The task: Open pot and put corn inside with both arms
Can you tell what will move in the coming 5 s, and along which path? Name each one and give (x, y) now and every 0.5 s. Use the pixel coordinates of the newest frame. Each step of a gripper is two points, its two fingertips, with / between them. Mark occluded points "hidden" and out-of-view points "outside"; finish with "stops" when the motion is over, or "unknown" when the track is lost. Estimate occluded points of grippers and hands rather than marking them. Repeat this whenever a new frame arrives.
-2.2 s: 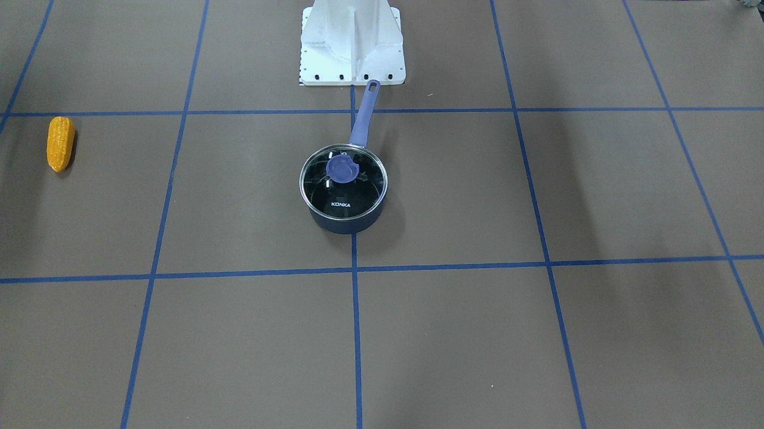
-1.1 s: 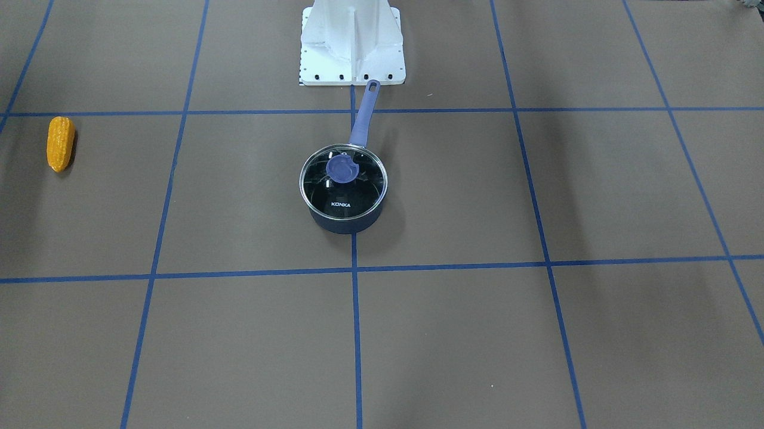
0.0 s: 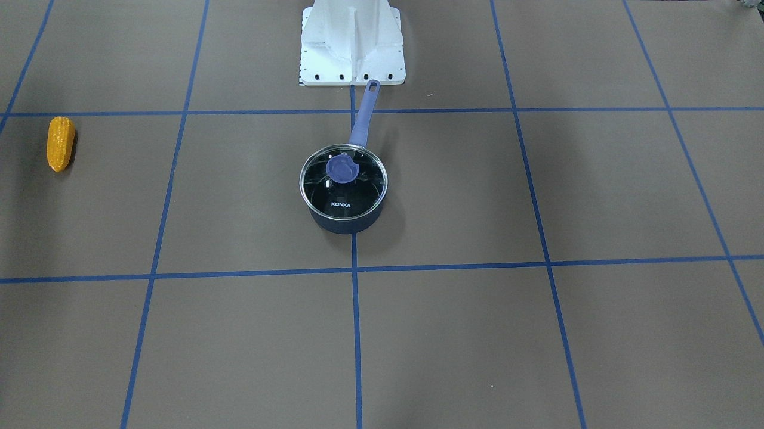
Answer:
glass lid with blue knob: (344, 180) (344, 180) (344, 180) (344, 180) (344, 180) (344, 180) (344, 180) (343, 180) (341, 180) (338, 181) (371, 181)
robot's left gripper: outside (726, 203)/(674, 191) (567, 206)/(520, 204) (456, 183)/(410, 186) (376, 173)/(329, 178) (366, 168)/(320, 174) (363, 166)/(318, 171) (361, 169)/(316, 173) (360, 173)/(316, 177) (352, 176)/(321, 178) (354, 165)/(322, 166)

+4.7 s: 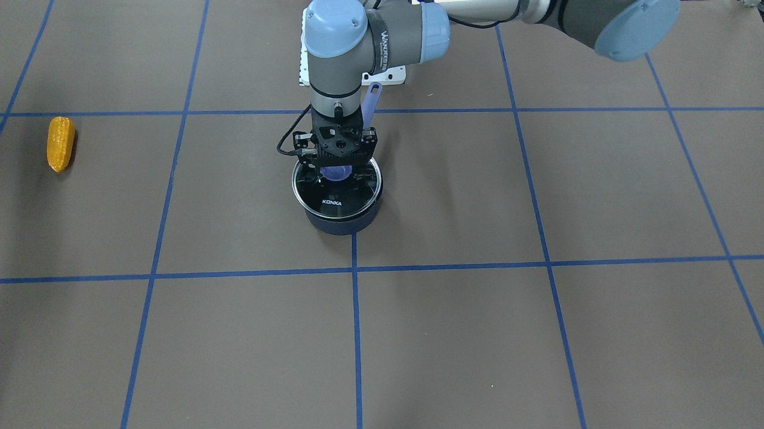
glass lid with blue knob: (337, 181) (401, 181) (465, 181) (515, 179) (554, 174) (594, 170) stops
robot's left gripper: (351, 173)/(320, 175) (371, 153)/(338, 154) (468, 159)/(435, 156) (561, 178)/(530, 172) (615, 173)/(587, 165) (616, 167)/(590, 158) (618, 169)/(591, 160) (627, 172)/(589, 159) (730, 183)/(682, 170) outside outside
robot's right gripper: outside outside outside outside outside outside outside outside outside outside (42, 136)/outside

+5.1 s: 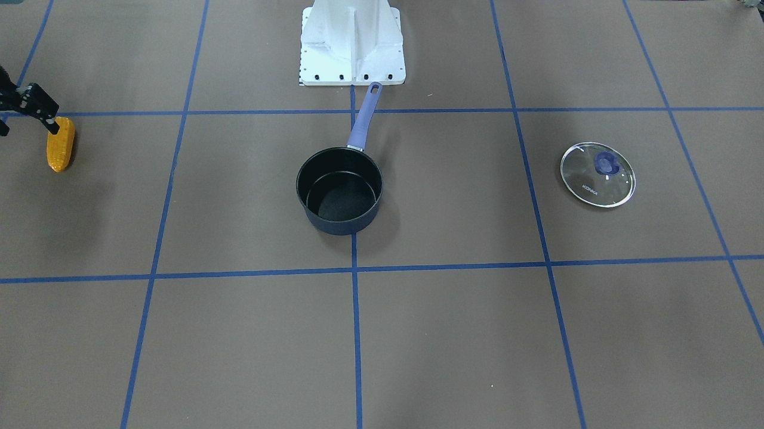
yellow corn cob: (60, 143) (60, 143) (60, 143) (68, 151) (93, 163) (173, 182) (249, 193) (313, 186) (335, 188) (337, 194) (344, 195)
robot's right gripper: (55, 133)/(8, 134) (68, 141)/(25, 144) (75, 146)/(38, 149) (75, 151)/(56, 153) (106, 179)/(87, 183) (183, 216)/(161, 219) (270, 190)/(247, 191) (334, 188)/(313, 187) (346, 190)/(327, 186) (350, 191)/(320, 183) (344, 198)/(299, 190)

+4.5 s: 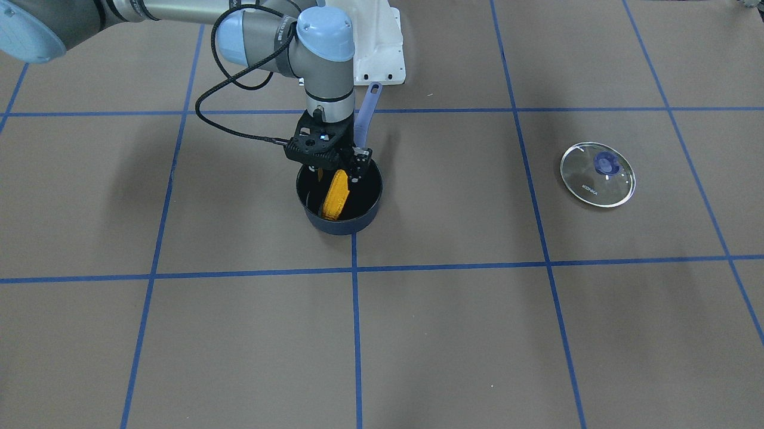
yellow corn cob: (337, 194) (343, 195) (350, 195) stops
robot's right gripper: (349, 191)/(320, 184) (347, 195)/(303, 187) (231, 242)/(175, 240) (57, 261)/outside outside outside outside stops

